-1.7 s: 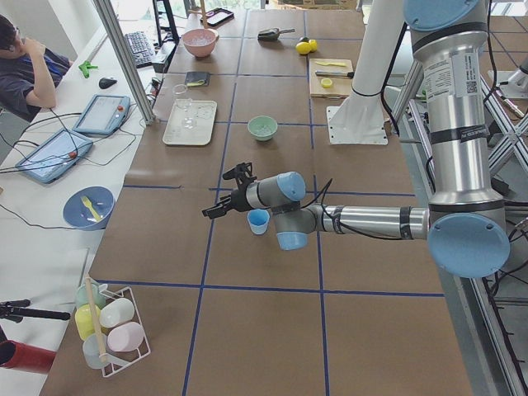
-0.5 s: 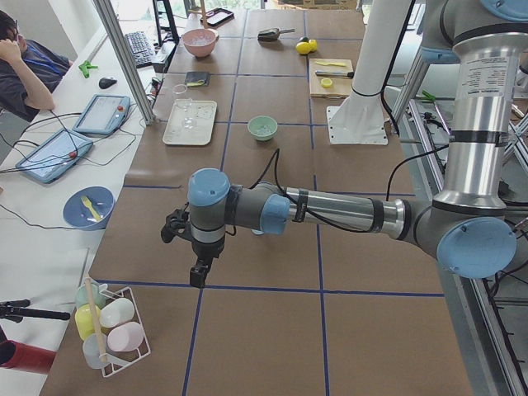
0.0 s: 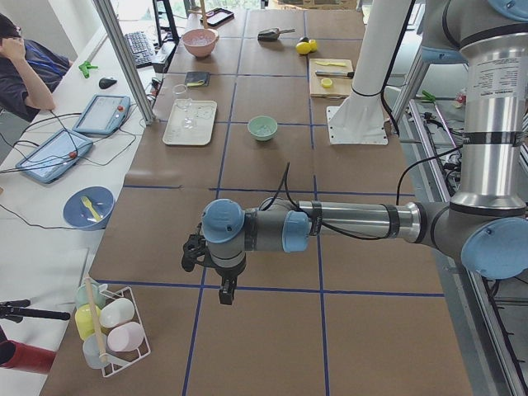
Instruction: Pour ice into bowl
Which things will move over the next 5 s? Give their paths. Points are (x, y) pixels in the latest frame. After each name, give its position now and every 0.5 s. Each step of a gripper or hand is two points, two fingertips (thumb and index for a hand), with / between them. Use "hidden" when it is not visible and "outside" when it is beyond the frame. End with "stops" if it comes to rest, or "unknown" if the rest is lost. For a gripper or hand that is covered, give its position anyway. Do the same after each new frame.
green bowl: (262, 128) (262, 128) (262, 128) (262, 128) (262, 128) (262, 128) (262, 127) (260, 127) (260, 110) (260, 82) (263, 68)
hand on the left: (2, 45)/(2, 38) (5, 45)/(7, 36) (7, 45)/(11, 34) (7, 45)/(9, 36) (7, 45)/(8, 37) (8, 44)/(9, 35) stops
robot's left gripper: (230, 297)/(237, 266) (231, 296)/(237, 265) (230, 296)/(237, 265) (229, 293)/(236, 262) (225, 287)/(234, 257) stops
robot's right gripper: (267, 9)/(264, 4) (265, 25)/(261, 22) (266, 52)/(263, 49) (270, 76)/(268, 69) (268, 101)/(268, 91) (264, 120)/(264, 109) (262, 125)/(263, 116) (261, 121)/(261, 120) (259, 104)/(259, 104) (257, 75)/(257, 75) (261, 55)/(261, 55)

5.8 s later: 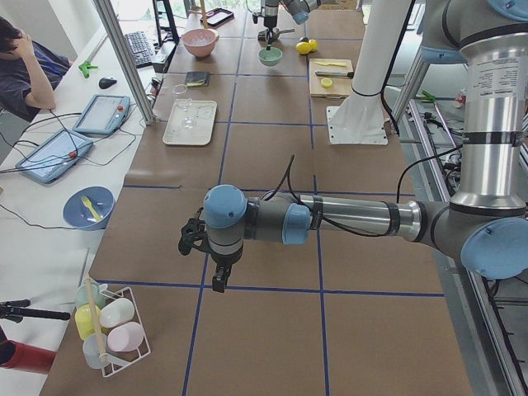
hand on the left: (14, 44)/(16, 33) (15, 44)/(18, 33) (16, 44)/(19, 33) (17, 44)/(20, 34) (18, 44)/(21, 34) (19, 43)/(22, 34) (20, 43)/(24, 34) (22, 43)/(25, 34) (24, 43)/(27, 34) (45, 50)/(51, 44) (66, 57)/(75, 54)
robot's right gripper: (269, 53)/(269, 52) (268, 54)/(268, 54) (264, 48)/(263, 46) (263, 38)/(261, 33) (263, 16)/(261, 9) (268, 9)/(266, 2) (269, 6)/outside stops

